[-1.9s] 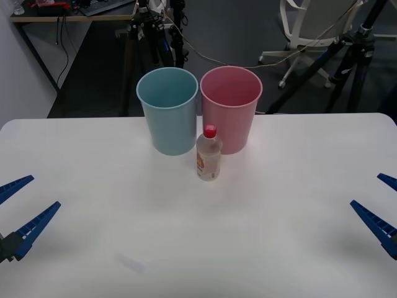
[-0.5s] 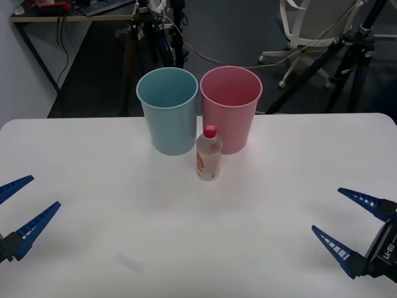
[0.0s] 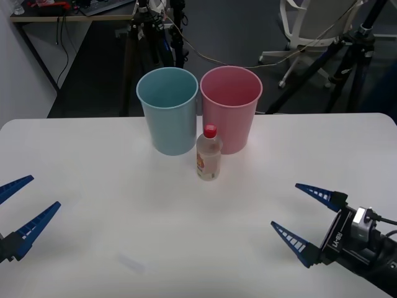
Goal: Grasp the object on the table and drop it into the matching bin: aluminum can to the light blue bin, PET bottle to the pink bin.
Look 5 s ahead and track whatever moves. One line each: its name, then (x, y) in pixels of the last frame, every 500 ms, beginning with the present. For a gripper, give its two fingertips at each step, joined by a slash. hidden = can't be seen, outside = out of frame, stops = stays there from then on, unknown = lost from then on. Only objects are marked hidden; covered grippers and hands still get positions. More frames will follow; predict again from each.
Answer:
PET bottle with red cap: (209, 155) (209, 155) (209, 155) (209, 155) (209, 155) (209, 155) (209, 155) (209, 155) (209, 156) (209, 159) (216, 166)
robot's right gripper: (277, 221)/(299, 187) (248, 205)/(271, 175) (228, 190)/(251, 164) (213, 181)/(237, 157) (204, 177)/(230, 155) (200, 171)/(227, 151) (192, 165)/(219, 146) (189, 161)/(216, 143) (190, 158)/(211, 143) (199, 153)/(205, 149) (205, 158)/(211, 154)

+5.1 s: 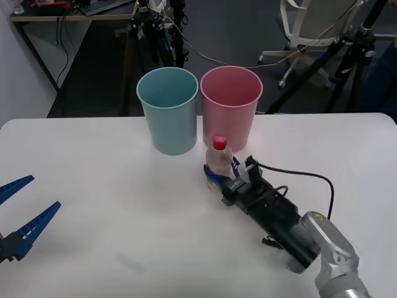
PET bottle with red cap: (218, 168) (238, 171) (257, 174) (279, 137) (293, 80) (278, 43) (254, 31) (242, 42) (236, 73) (229, 104) (228, 116)
robot's right gripper: (209, 162)/(215, 157) (228, 177)/(235, 172) (244, 174)/(251, 169) (264, 137)/(271, 130) (276, 82)/(283, 76) (262, 41)/(269, 37) (235, 27)/(241, 24) (231, 20)/(238, 18) (228, 22)/(235, 19) (217, 27)/(245, 15) (213, 27)/(245, 13)

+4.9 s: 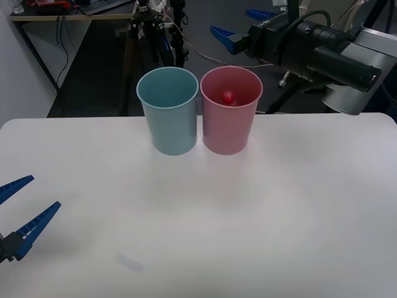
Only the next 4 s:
robot's right gripper: (214, 27)/(246, 13) (212, 22)/(245, 7) (237, 27)/(270, 10) (266, 37)/(300, 16) (291, 60)/(325, 39) (308, 113)/(333, 91) (322, 157)/(347, 133) (329, 183)/(357, 160) (338, 202)/(364, 179)

